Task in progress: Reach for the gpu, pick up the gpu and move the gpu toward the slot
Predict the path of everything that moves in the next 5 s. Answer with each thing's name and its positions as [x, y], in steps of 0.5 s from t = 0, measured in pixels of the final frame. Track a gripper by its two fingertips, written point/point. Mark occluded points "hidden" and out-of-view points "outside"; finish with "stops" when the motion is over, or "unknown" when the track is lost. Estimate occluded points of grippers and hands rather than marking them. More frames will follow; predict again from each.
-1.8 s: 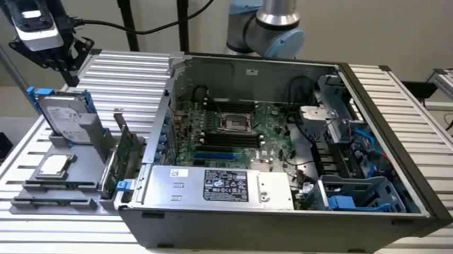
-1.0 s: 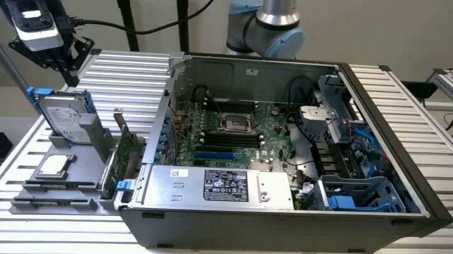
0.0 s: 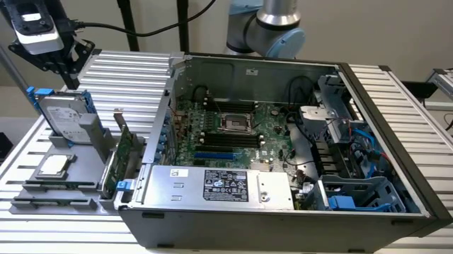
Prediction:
black two-finger gripper: [71, 89]/[76, 88] [73, 94]/[78, 94] [74, 101]/[79, 100] [74, 109]/[79, 108] [80, 115]/[85, 115] [87, 121]/[92, 120] [94, 126]/[99, 126] [95, 127]/[100, 126] [95, 127]/[100, 126] [93, 127]/[102, 126] [90, 127]/[104, 127]

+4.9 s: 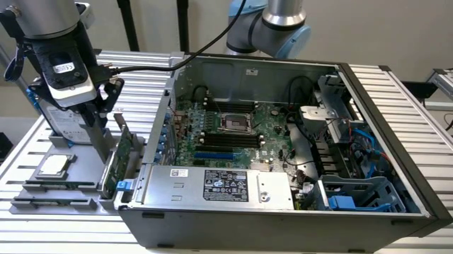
black two-finger gripper: [91, 126]/[103, 126] [90, 130]/[105, 130] [89, 133]/[107, 133] [88, 137]/[109, 137] [89, 142]/[110, 142] [89, 149]/[111, 149] [92, 154]/[113, 154] [95, 157]/[114, 157] [97, 159]/[116, 159] [99, 161]/[117, 160] [100, 161]/[118, 161]

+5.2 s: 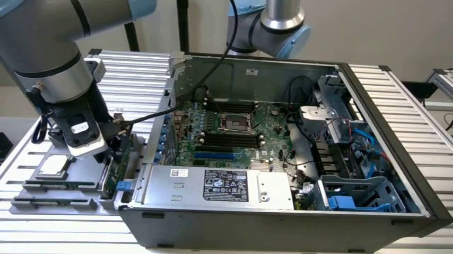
black two-finger gripper: [101, 162]/[119, 161] [102, 161]/[120, 160] [103, 161]/[121, 160] [103, 162]/[121, 161] [104, 162]/[120, 161] [105, 162]/[119, 162] [107, 163]/[118, 162] [108, 163]/[117, 162] [105, 161]/[115, 160] [103, 158]/[113, 157] [102, 153]/[113, 152]

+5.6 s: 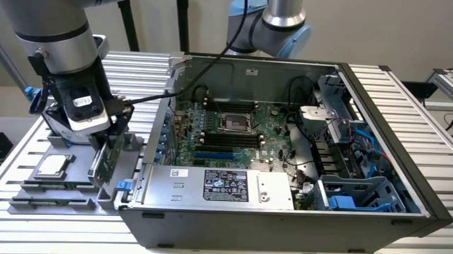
green graphics card: [108, 150] [108, 144] [108, 140] [111, 134] [114, 127] [118, 118] [128, 111] [141, 107] [155, 106] [172, 106] [188, 107]
black two-finger gripper: [101, 146]/[112, 145] [102, 138]/[113, 137] [103, 131]/[115, 130] [105, 122]/[117, 122] [107, 114]/[120, 113] [111, 104]/[125, 104] [121, 94]/[135, 94] [135, 88]/[149, 89] [150, 87]/[165, 88] [167, 89]/[180, 90] [183, 91]/[196, 92]

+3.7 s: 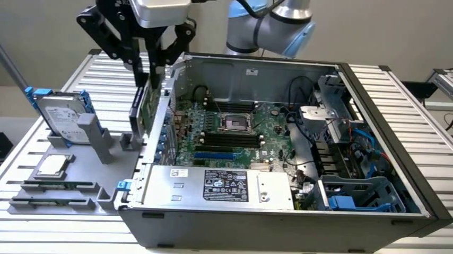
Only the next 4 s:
green graphics card: [146, 105] [162, 106] [178, 106] [194, 107] [210, 108] [225, 107] [238, 105] [241, 103] [244, 100]
black two-finger gripper: [141, 86]/[155, 87] [157, 88]/[171, 89] [173, 90]/[187, 91] [189, 92]/[203, 93] [205, 94]/[219, 94] [220, 94]/[233, 94] [233, 92]/[246, 93] [235, 90]/[248, 90] [238, 87]/[251, 87]

